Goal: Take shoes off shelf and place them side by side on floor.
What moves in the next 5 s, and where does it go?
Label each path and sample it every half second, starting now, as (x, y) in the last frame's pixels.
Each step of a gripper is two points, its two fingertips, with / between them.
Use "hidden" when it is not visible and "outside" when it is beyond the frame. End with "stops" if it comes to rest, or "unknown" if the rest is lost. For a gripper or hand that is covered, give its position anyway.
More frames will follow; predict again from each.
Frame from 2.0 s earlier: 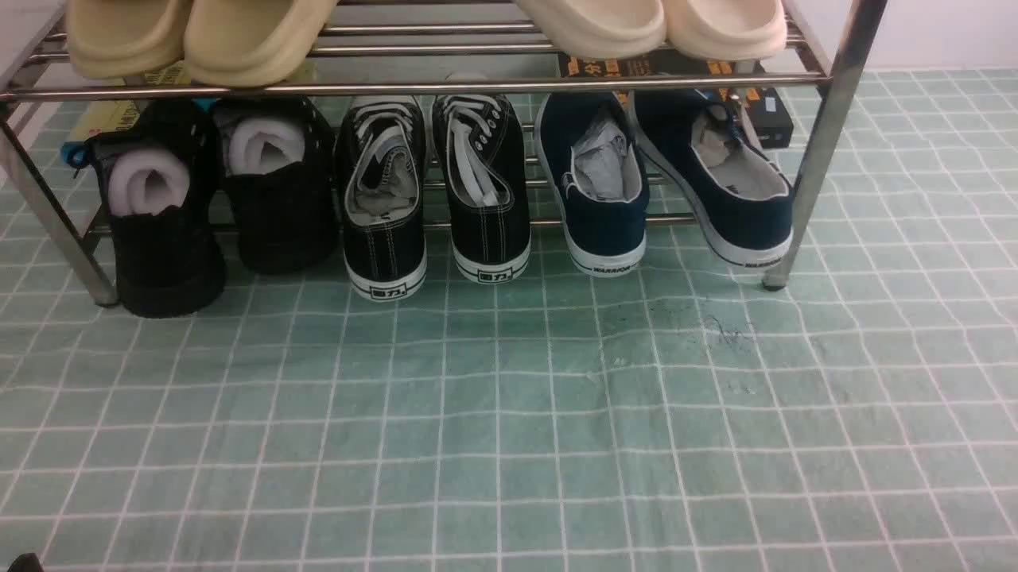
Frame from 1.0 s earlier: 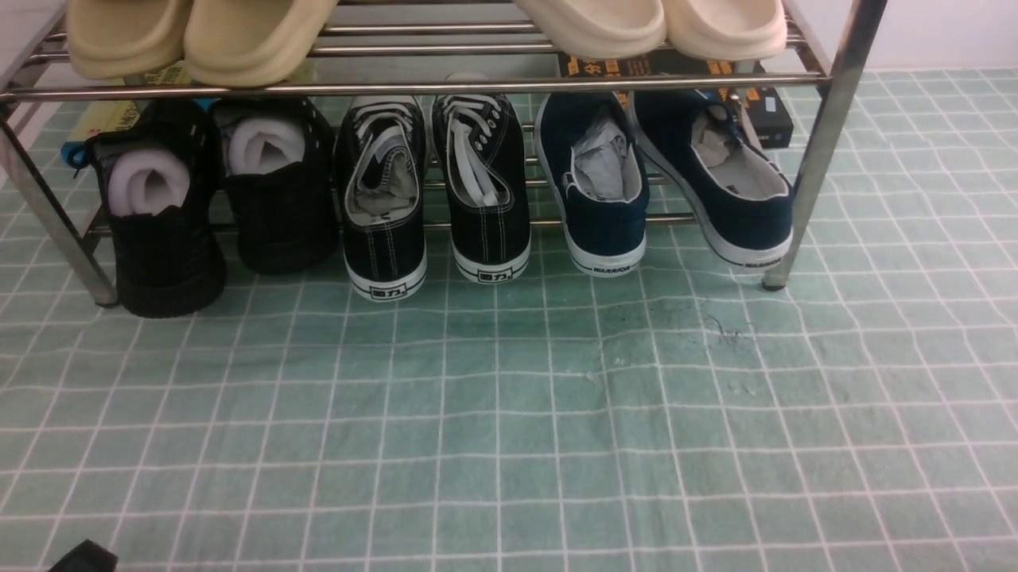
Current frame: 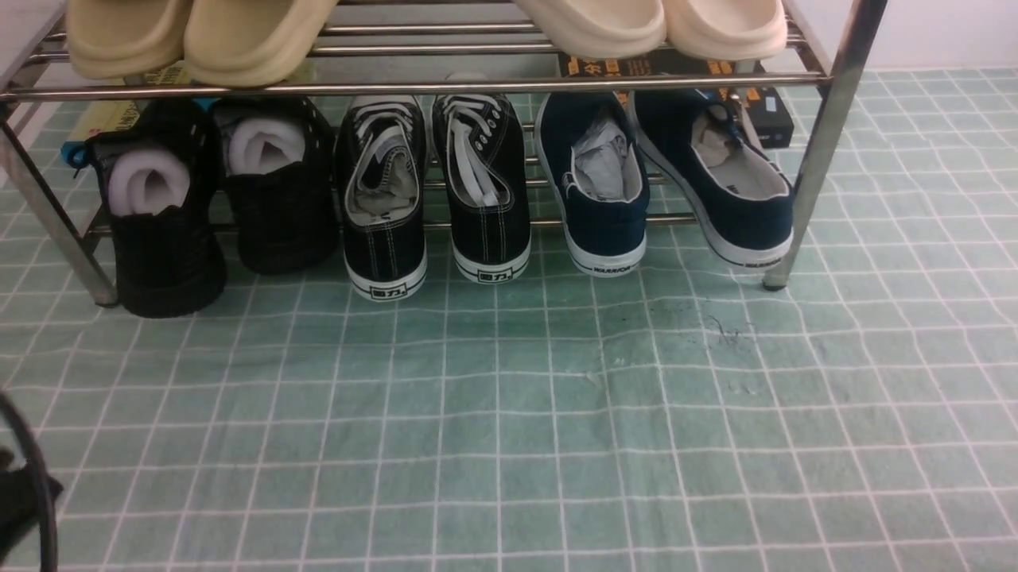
black knit sneaker: (159, 205) (159, 205) (159, 205) (153, 211) (93, 260) (57, 361) (127, 418) (158, 420) (177, 442) stops
robot's left gripper: (38, 482)/(38, 482) outside/(16, 210) (49, 213)/(105, 188) (106, 216)/(124, 208) outside outside (84, 411)/(86, 410) (93, 394)/(95, 392) (97, 454)/(121, 441) (74, 256)/(127, 225) (167, 178)/(218, 142)

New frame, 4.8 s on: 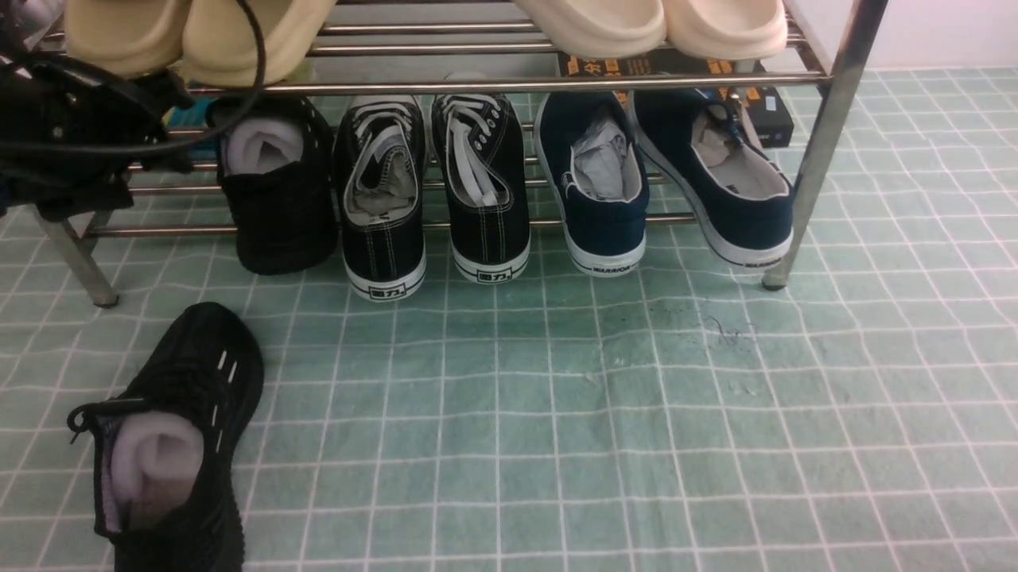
black knit sneaker: (277, 180) (279, 180) (275, 193) (251, 254) (241, 313) (286, 371) (313, 405) (323, 417) stops
robot's left gripper: (132, 183)/(186, 152) (202, 207)/(245, 172) (240, 209)/(243, 206) (196, 196)/(200, 194) (173, 340)/(177, 337) (237, 399)/(241, 395) (260, 409)/(264, 405) (237, 411)/(281, 380) (90, 402)/(90, 402) (96, 482)/(96, 482) (52, 503)/(55, 503)

